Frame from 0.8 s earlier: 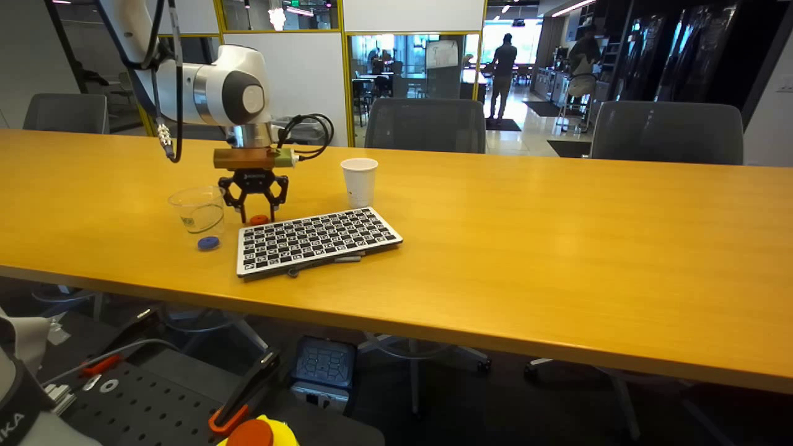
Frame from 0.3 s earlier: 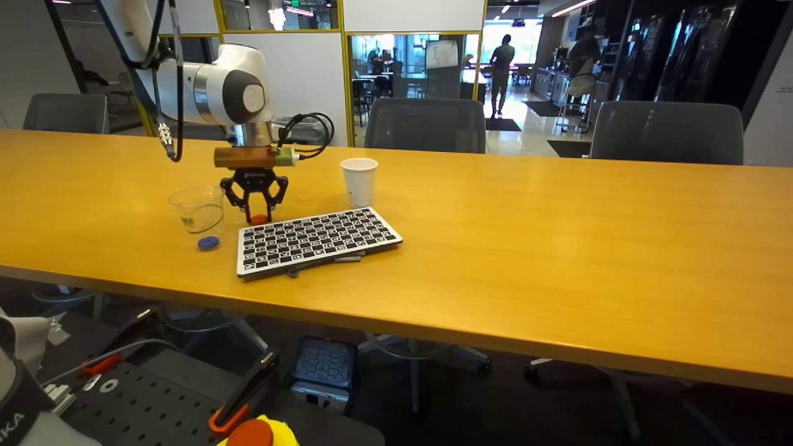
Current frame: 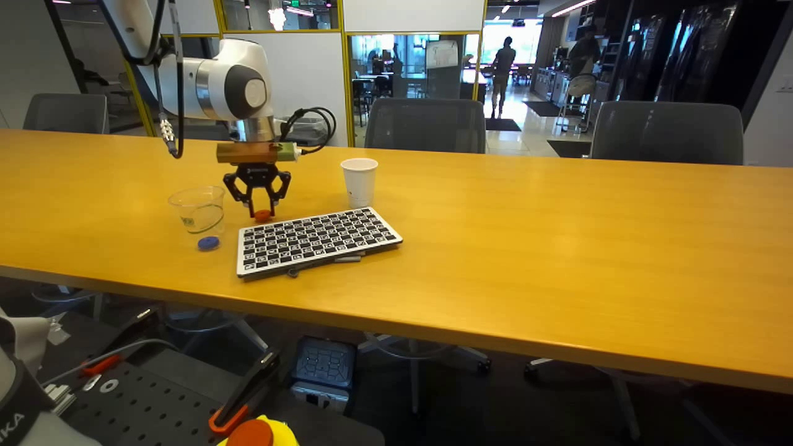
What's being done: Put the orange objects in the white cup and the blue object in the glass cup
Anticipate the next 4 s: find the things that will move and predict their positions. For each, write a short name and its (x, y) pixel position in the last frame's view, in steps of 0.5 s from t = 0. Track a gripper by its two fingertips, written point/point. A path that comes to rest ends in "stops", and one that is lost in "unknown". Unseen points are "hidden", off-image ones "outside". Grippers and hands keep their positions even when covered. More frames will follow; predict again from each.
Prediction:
orange bottle cap: (263, 216) (287, 171) (323, 141) (343, 145) (355, 154) hidden hidden hidden hidden
gripper: (272, 214)/(254, 216) (297, 171)/(279, 173) (335, 139)/(318, 141) (355, 144)/(338, 146) (365, 154)/(349, 156) (374, 154)/(347, 157) (381, 140)/(344, 144) (375, 130)/(335, 136) (351, 143)/(308, 149)

